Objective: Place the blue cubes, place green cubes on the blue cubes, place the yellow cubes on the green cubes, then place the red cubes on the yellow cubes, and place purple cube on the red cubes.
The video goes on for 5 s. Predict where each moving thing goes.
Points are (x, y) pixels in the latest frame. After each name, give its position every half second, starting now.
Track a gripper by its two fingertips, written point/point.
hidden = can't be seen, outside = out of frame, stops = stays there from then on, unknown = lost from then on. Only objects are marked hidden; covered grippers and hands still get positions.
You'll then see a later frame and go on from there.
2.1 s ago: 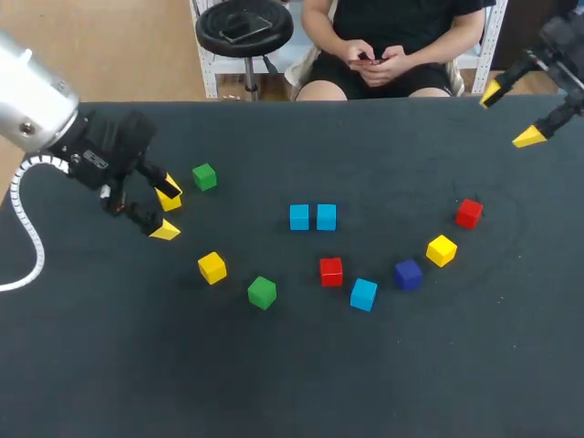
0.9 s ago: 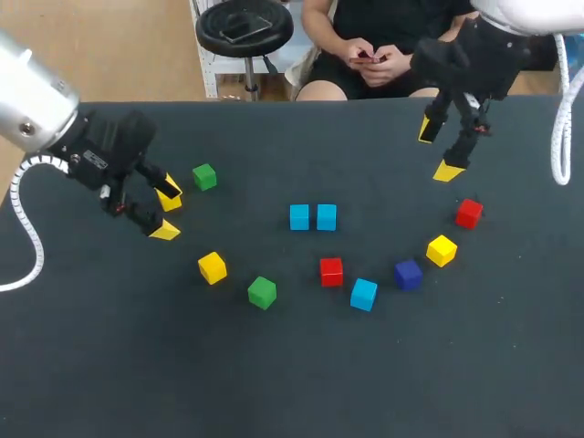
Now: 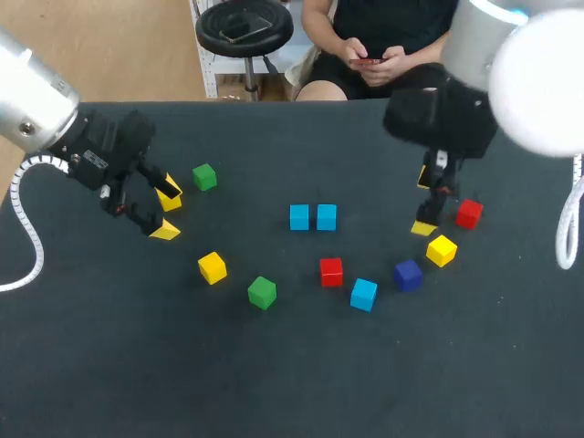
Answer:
light blue cube: (364, 295) (364, 295) (364, 295) (364, 295) (364, 295) (364, 294) (366, 287) (373, 261) (379, 231) (366, 219) (356, 218)
robot's right gripper: (422, 230)/(426, 187) (396, 276)/(403, 225) (371, 304)/(382, 254) (363, 312)/(376, 266) (367, 323)/(382, 277) (366, 318)/(379, 280) (369, 303)/(375, 288) (383, 268)/(383, 252) (397, 237)/(392, 221) (377, 222)/(373, 207) (365, 222)/(362, 208)

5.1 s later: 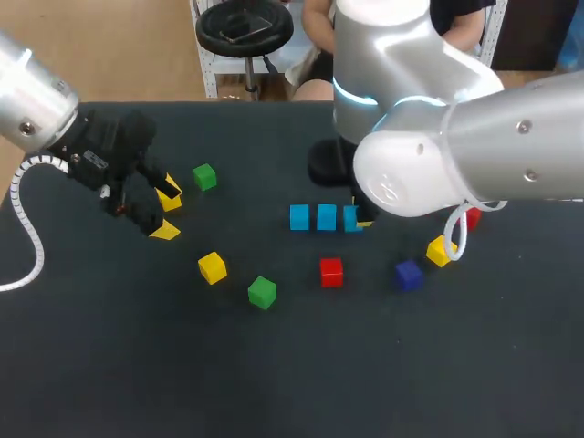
robot's right gripper: (363, 223)/(361, 209) (363, 224)/(360, 210) (365, 223)/(362, 210) (365, 223)/(363, 209) (364, 220)/(361, 206) (363, 221)/(361, 207) (364, 222)/(361, 208) (363, 222)/(361, 208) (364, 223)/(362, 209) (365, 228)/(360, 200) (377, 229)/(372, 198)

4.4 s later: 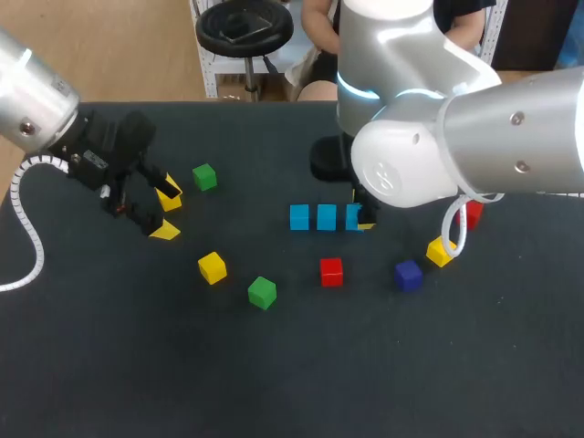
robot's left gripper: (177, 197)/(174, 233) (177, 197)/(174, 233) (177, 197)/(174, 233) (177, 197)/(174, 233) (177, 197)/(174, 233) (177, 197)/(174, 233) (177, 197)/(174, 233) (177, 197)/(174, 233) (177, 197)/(174, 233) (177, 197)/(174, 233) (167, 164)/(166, 204)
robot's right gripper: (365, 225)/(361, 204) (375, 232)/(368, 195) (378, 218)/(377, 210) (371, 210)/(371, 210) (375, 210)/(375, 210) (390, 214)/(388, 197) (415, 240)/(411, 196) (460, 264)/(449, 218) (485, 269)/(474, 222) stops

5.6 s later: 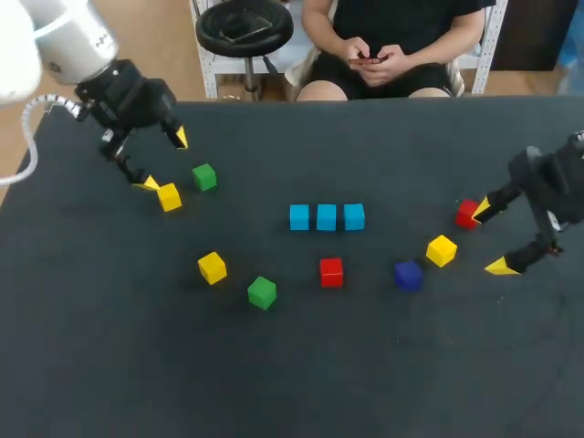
green cube: (204, 177) (204, 177) (204, 177) (204, 177) (206, 175) (213, 163) (238, 162) (276, 177) (297, 192) (293, 187) (293, 191)
robot's left gripper: (182, 148)/(157, 187) (222, 147)/(186, 179) (226, 155)/(189, 181) (224, 159)/(186, 182) (212, 171)/(198, 179) (217, 164)/(205, 172) (237, 154)/(229, 163) (274, 168)/(270, 178) (293, 183)/(291, 197) (290, 176)/(290, 193) (289, 178)/(290, 195)

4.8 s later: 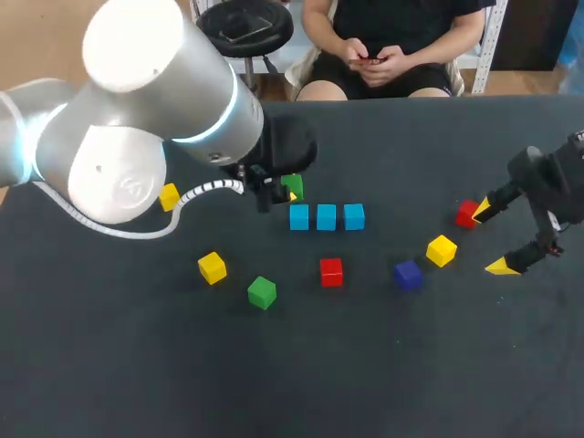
green cube: (292, 188) (294, 194) (297, 190) (300, 189) (304, 189) (308, 189) (314, 194) (313, 198) (311, 202) stops
robot's left gripper: (289, 177)/(290, 194) (289, 184)/(291, 202) (292, 179)/(294, 195) (294, 179)/(295, 195) (293, 182)/(295, 196) (305, 180)/(305, 193) (311, 186)/(311, 199) (309, 192)/(310, 205) stops

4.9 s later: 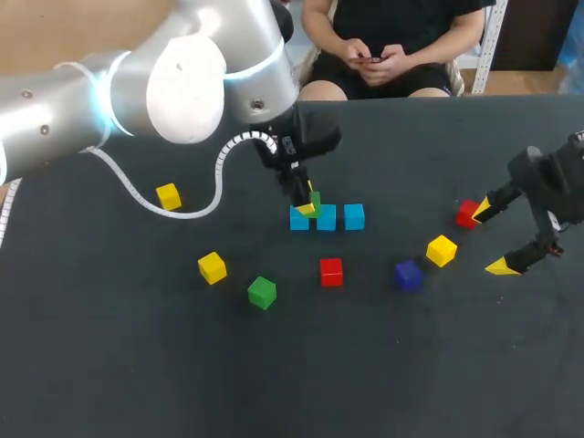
robot's left gripper: (308, 197)/(309, 209) (310, 194)/(311, 209) (312, 190)/(312, 212) (312, 195)/(313, 208) (313, 190)/(314, 212) (306, 168)/(306, 205) (285, 181)/(276, 223) (280, 228)/(258, 271) (265, 262)/(242, 305) (265, 271)/(238, 313) (264, 284)/(253, 300)

